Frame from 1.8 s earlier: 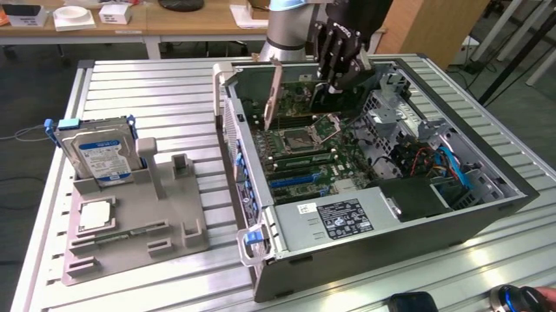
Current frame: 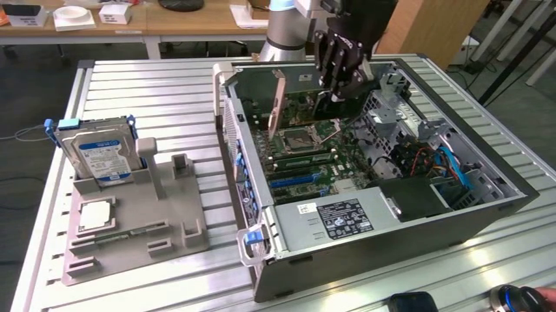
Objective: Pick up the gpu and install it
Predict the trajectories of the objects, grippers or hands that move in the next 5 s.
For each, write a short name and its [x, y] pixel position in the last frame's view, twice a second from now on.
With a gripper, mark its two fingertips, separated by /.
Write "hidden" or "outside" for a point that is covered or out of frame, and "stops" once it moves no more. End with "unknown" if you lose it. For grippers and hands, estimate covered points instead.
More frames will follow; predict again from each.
graphics card: [315, 107] [315, 110] [314, 113] [314, 116] [314, 118] [313, 121] [312, 123] [311, 126] [310, 129] [309, 132] [308, 135]
gripper: [322, 104]/[327, 112] [321, 108]/[326, 115] [320, 111]/[325, 118] [319, 113]/[325, 120] [319, 115]/[324, 122] [319, 118]/[324, 125] [318, 121]/[323, 129] [317, 124]/[322, 131] [316, 127]/[320, 134] [314, 131]/[319, 138] [313, 135]/[317, 142]

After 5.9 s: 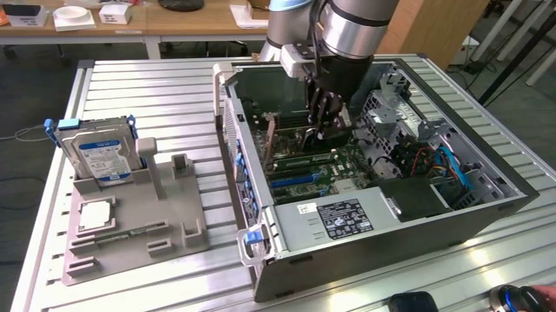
graphics card: [307, 141] [307, 141] [306, 142] [306, 145] [305, 148] [304, 150] [303, 152] [302, 154] [301, 156] [300, 158] [300, 161]
gripper: [311, 138]/[315, 146] [311, 138]/[315, 146] [311, 139]/[315, 147] [310, 142]/[314, 149] [310, 144]/[314, 151] [309, 147]/[313, 154] [307, 149]/[311, 156] [306, 151]/[310, 158] [306, 152]/[310, 160] stops

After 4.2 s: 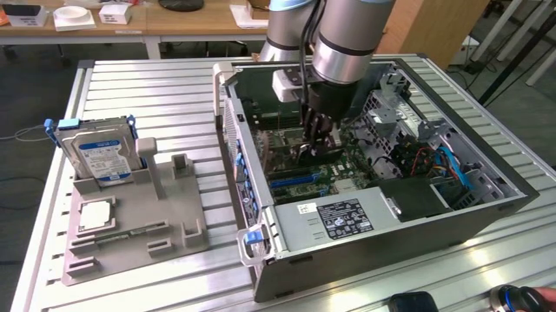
graphics card: [301, 157] [300, 159] [299, 161] [299, 163] [299, 164] [298, 165] [298, 167] stops
gripper: [306, 153]/[309, 160] [305, 155]/[309, 162] [304, 156]/[308, 164] [304, 158]/[308, 165] [304, 159]/[307, 167] [302, 161]/[306, 168] [302, 162]/[305, 170] [301, 163]/[305, 171] stops

